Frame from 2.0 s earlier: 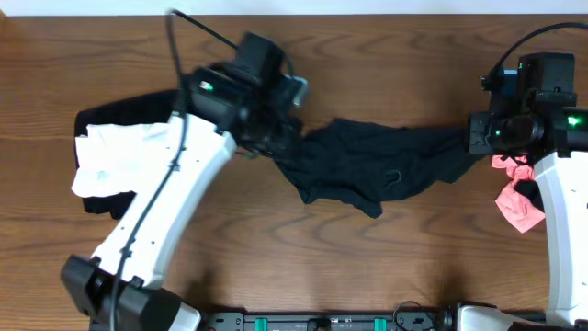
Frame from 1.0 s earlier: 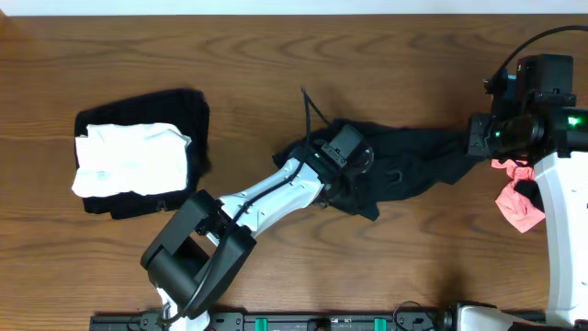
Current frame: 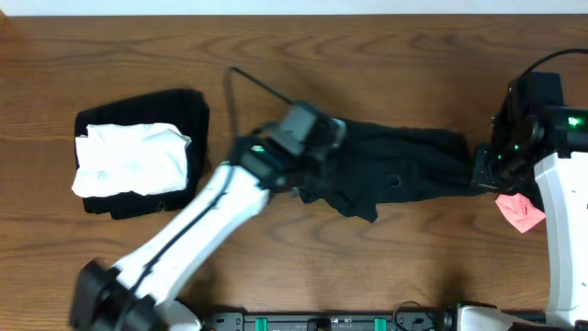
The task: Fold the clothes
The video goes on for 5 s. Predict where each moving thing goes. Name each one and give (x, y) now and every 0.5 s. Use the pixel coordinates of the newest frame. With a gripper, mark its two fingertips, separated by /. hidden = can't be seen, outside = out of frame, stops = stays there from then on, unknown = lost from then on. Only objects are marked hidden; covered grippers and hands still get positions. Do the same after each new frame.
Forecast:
black t-shirt: (377, 165) (388, 167) (388, 167) (388, 167) (388, 167) (383, 172) (378, 174) (375, 177) (367, 176) stops
robot's left gripper: (333, 177)/(339, 180) (374, 185)/(390, 195) (384, 180)/(405, 196) (385, 174)/(405, 190) (392, 167)/(405, 179) (389, 185)/(390, 186) (378, 171)/(379, 172) (337, 176)/(338, 177) (321, 152)/(322, 153) stops
robot's right gripper: (486, 183)/(486, 183) (487, 192)/(490, 193) (462, 176)/(483, 182) (458, 173)/(480, 180) (458, 174)/(480, 180) (457, 174)/(479, 180) (439, 183)/(457, 189) (424, 192)/(445, 198) (384, 202)/(409, 200) (377, 225)/(402, 219) (398, 228)/(416, 225)

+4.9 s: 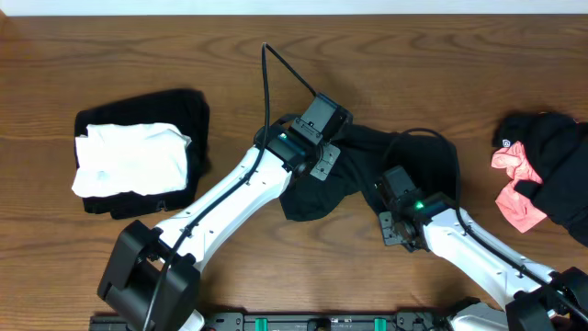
black t-shirt: (366, 174) (366, 174) (366, 174) (366, 174) (366, 174) (360, 176) (354, 178) (342, 205) (358, 195) (368, 183) (369, 176)
robot's left gripper: (321, 150)/(322, 150) (321, 150)/(322, 150) (321, 149)/(322, 150) (322, 148)/(323, 149) (322, 149)/(322, 149) (308, 145)/(308, 146) (270, 161)/(271, 162) (258, 174)/(259, 175) (274, 169)/(276, 170) (286, 112)/(288, 112) (249, 99)/(263, 103)
robot's right gripper: (391, 229)/(415, 225) (411, 227)/(411, 227) (382, 241)/(405, 231) (395, 238)/(405, 234) (405, 235)/(405, 235) (431, 178)/(431, 178) (481, 160)/(481, 160) (514, 156)/(514, 156) (520, 158)/(520, 158) (486, 125)/(486, 125) (481, 103)/(502, 106)

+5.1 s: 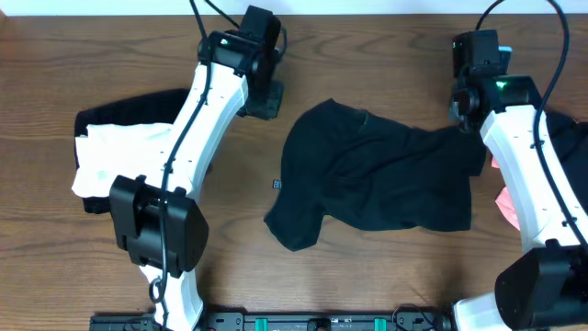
black t-shirt: (369, 175) (369, 175) (363, 167) (344, 146) (332, 139) (338, 135) (353, 135) (349, 133) (349, 132) (347, 134) (331, 146)
robot's left gripper: (255, 104)/(269, 108) (328, 120)/(329, 121) (331, 129)/(332, 129) (270, 94)/(271, 94) (256, 91)/(257, 91) (270, 95)/(271, 95) (267, 94)/(272, 96) (240, 81)/(273, 89) (270, 159)/(271, 159) (297, 195)/(298, 195) (264, 207)/(265, 207)
robot's right gripper: (474, 106)/(496, 109) (451, 132)/(456, 133) (443, 133)/(443, 133) (441, 122)/(441, 122) (410, 98)/(410, 98) (408, 90)/(408, 90) (437, 86)/(437, 86) (450, 67)/(472, 72) (449, 150)/(449, 150) (429, 169)/(429, 169) (422, 165)/(422, 165)

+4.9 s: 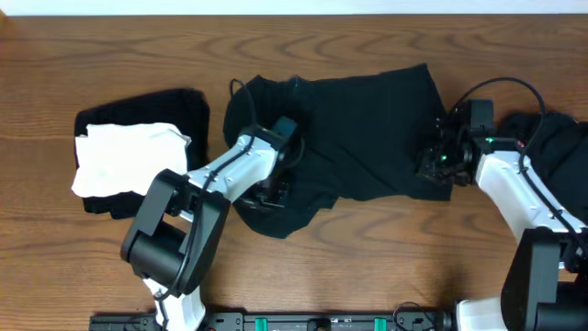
black t-shirt: (333, 145) (321, 151) (321, 151) (321, 151) (321, 151) (321, 151) (320, 152) (315, 155) stops
robot's left gripper: (266, 208)/(267, 208) (240, 206)/(241, 206) (238, 185)/(243, 185) (272, 209)/(277, 210) (269, 235)/(274, 236) (274, 244)/(276, 244) (274, 203)/(282, 205) (266, 220)/(274, 222) (264, 237)/(270, 238) (260, 216)/(272, 218) (262, 210)/(276, 213)
robot's right gripper: (422, 167)/(422, 167) (436, 188)/(436, 188) (412, 173)/(412, 173) (400, 180)/(400, 180) (414, 197)/(414, 197) (421, 183)/(421, 183) (397, 182)/(397, 182) (398, 189)/(398, 189) (403, 169)/(405, 170) (402, 181)/(406, 183) (399, 193)/(420, 203)

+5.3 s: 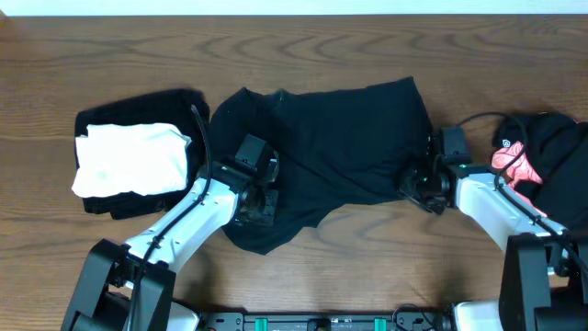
black t-shirt: (313, 157) (324, 165) (335, 172) (342, 177) stops
robot's left gripper: (262, 210)/(276, 213) (262, 210)/(276, 213) (262, 209)/(277, 212) (260, 212)/(275, 215) (261, 219)/(276, 222) (261, 223)/(276, 226) (263, 224)/(278, 227) (279, 217)/(294, 222) (300, 239)/(323, 252) (274, 254)/(300, 261) (254, 258)/(284, 255)
robot's right gripper: (400, 189)/(412, 198) (410, 208)/(410, 208) (447, 206)/(447, 206) (435, 199)/(436, 199) (426, 170)/(445, 180) (447, 192)/(473, 211) (444, 200)/(471, 224) (433, 209)/(440, 216) (438, 210)/(438, 210) (441, 204)/(441, 204) (441, 205)/(441, 205)

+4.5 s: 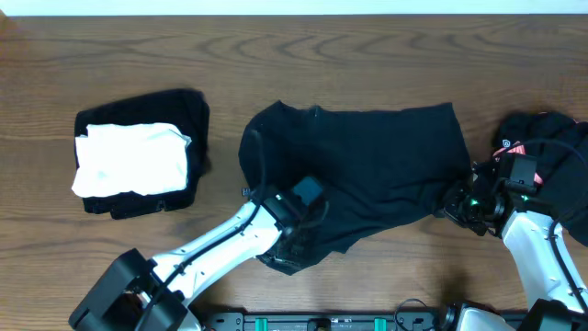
black t-shirt: (345, 177) (345, 177) (345, 177) (345, 177) (345, 177) (345, 177) (346, 178) (347, 179) (351, 169) (354, 159) (356, 154)
robot's left gripper: (274, 254)/(300, 261) (254, 258)/(284, 255) (268, 253)/(294, 248) (277, 256)/(278, 255) (255, 249)/(279, 240) (256, 259)/(281, 244) (277, 254)/(282, 250) (272, 243)/(272, 243) (267, 207)/(267, 206) (282, 163)/(283, 163) (265, 140)/(265, 140)
robot's right gripper: (441, 204)/(441, 204) (441, 205)/(441, 205) (441, 205)/(441, 205) (441, 206)/(441, 206) (441, 207)/(441, 207) (441, 207)/(441, 207) (441, 206)/(441, 206) (440, 216)/(440, 216) (446, 187)/(446, 187) (438, 168)/(438, 168) (435, 147)/(435, 147)

